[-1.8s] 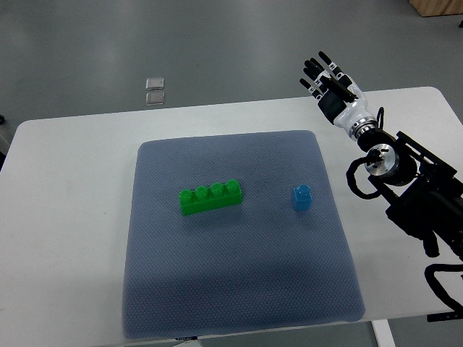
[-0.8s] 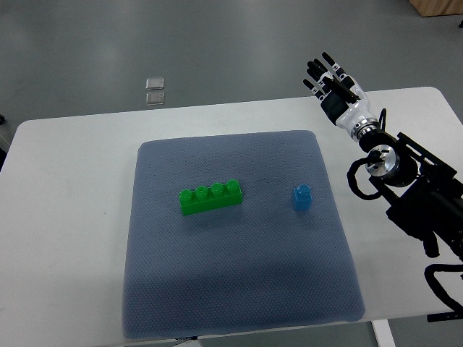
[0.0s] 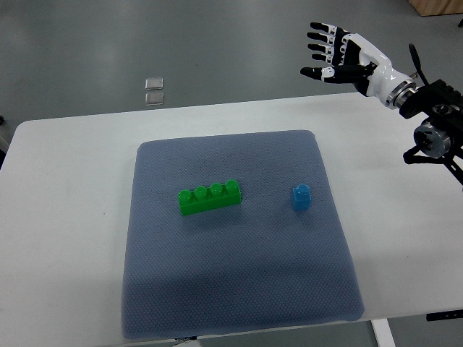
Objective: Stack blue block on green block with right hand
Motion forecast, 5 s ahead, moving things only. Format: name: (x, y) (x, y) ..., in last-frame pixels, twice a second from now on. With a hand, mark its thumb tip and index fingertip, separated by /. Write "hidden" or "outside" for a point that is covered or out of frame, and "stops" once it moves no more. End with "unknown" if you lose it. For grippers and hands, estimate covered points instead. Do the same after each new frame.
right robot hand: (302, 71)/(311, 25) (322, 176)/(289, 132) (319, 199)/(284, 160) (313, 210)/(279, 174) (310, 212)/(279, 176) (311, 209)/(282, 173) (311, 207)/(283, 171) (312, 205)/(285, 170) (311, 205)/(285, 175) (307, 203)/(284, 180) (304, 201)/(285, 185)

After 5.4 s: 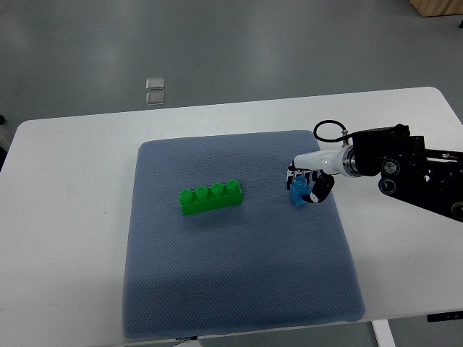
small blue block: (300, 192) (299, 192) (293, 173) (244, 140) (219, 177) (214, 180) (212, 182) (211, 183) (214, 182) stops
right robot hand: (303, 198)/(288, 189) (302, 198)/(287, 189) (296, 180)/(281, 171) (248, 148)/(231, 137) (223, 183)/(205, 174) (218, 187)/(201, 178) (217, 188)/(199, 180) (215, 189)/(198, 181) (218, 188)/(201, 180) stops

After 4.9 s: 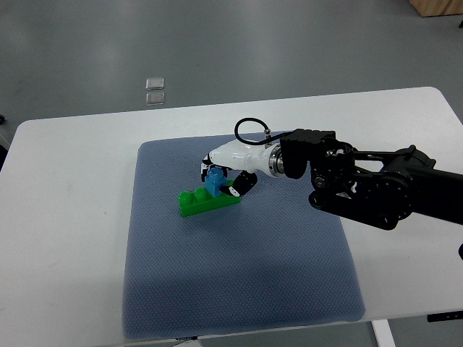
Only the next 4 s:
right robot hand: (221, 189)/(203, 181) (222, 189)/(205, 181) (223, 192)/(206, 184) (225, 197)/(201, 181) (235, 192)/(201, 164) (246, 159)/(211, 118) (249, 89)/(239, 40) (272, 57)/(292, 40) (284, 67)/(303, 59)

